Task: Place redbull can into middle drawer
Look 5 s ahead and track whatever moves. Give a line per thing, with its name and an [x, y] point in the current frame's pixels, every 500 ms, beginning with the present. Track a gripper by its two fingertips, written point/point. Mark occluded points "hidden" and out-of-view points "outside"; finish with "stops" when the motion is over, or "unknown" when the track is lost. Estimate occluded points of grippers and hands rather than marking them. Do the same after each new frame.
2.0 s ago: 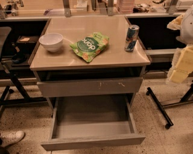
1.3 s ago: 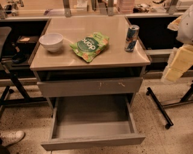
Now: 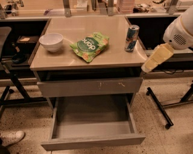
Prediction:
robot gripper with yellow fingers: [144, 70]/[166, 37] [141, 60]/[166, 34] [139, 52]/[167, 31] [135, 52]/[161, 31] [123, 50]/[148, 31] [117, 48]/[141, 30] [113, 46]/[137, 29] [113, 45]/[137, 29] [115, 45]/[137, 29] [117, 45]/[139, 29] [117, 44]/[138, 29]

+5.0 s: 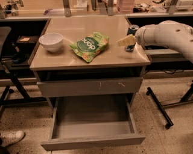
blue and silver Red Bull can: [132, 38] [132, 38] [132, 38] [134, 38] [139, 40] [145, 43] [146, 44] [143, 56] [138, 66] [126, 79] [118, 88]
robot gripper with yellow fingers: [117, 44]/[138, 29] [122, 41]/[134, 32] [124, 38]/[130, 34] [127, 38]/[131, 35] [131, 40]/[135, 36] [136, 43]/[141, 39] [137, 44]/[141, 39] [133, 56]/[138, 51] [129, 67]/[134, 61] [117, 79]/[122, 74] [109, 88]/[114, 83]

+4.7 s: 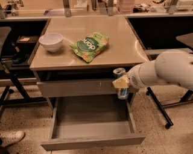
blue and silver Red Bull can: [121, 84] [116, 90] [110, 97] [105, 103] [103, 107] [100, 112] [98, 114] [96, 116] [93, 120] [94, 120] [98, 117]
robot gripper with yellow fingers: [112, 83]/[117, 79] [107, 90]/[112, 85] [102, 96]/[106, 92] [98, 102]/[102, 98] [95, 106]/[99, 102] [93, 110]/[97, 107] [91, 113]/[95, 109] [89, 115]/[93, 111] [87, 118]/[91, 115] [88, 119]/[93, 116] [92, 115]/[100, 113]

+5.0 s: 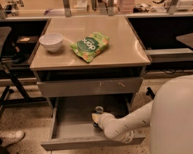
blue and silver Red Bull can: [98, 117] [103, 112] [106, 109] [103, 109] [102, 111] [102, 113] [101, 114] [101, 115] [102, 115] stops
robot gripper with yellow fingers: [92, 115]/[100, 113] [97, 110]/[107, 109] [100, 106]/[110, 106] [98, 107]/[108, 107] [97, 109]/[107, 108] [96, 111]/[107, 110] [96, 112]/[107, 112] [96, 113]/[106, 112] [96, 112]/[108, 112] [92, 113]/[113, 112] [88, 114]/[119, 112]

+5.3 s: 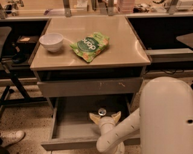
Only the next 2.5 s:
robot gripper with yellow fingers: [90, 113]/[121, 112] [95, 111]/[130, 110] [98, 109]/[136, 108] outside outside outside

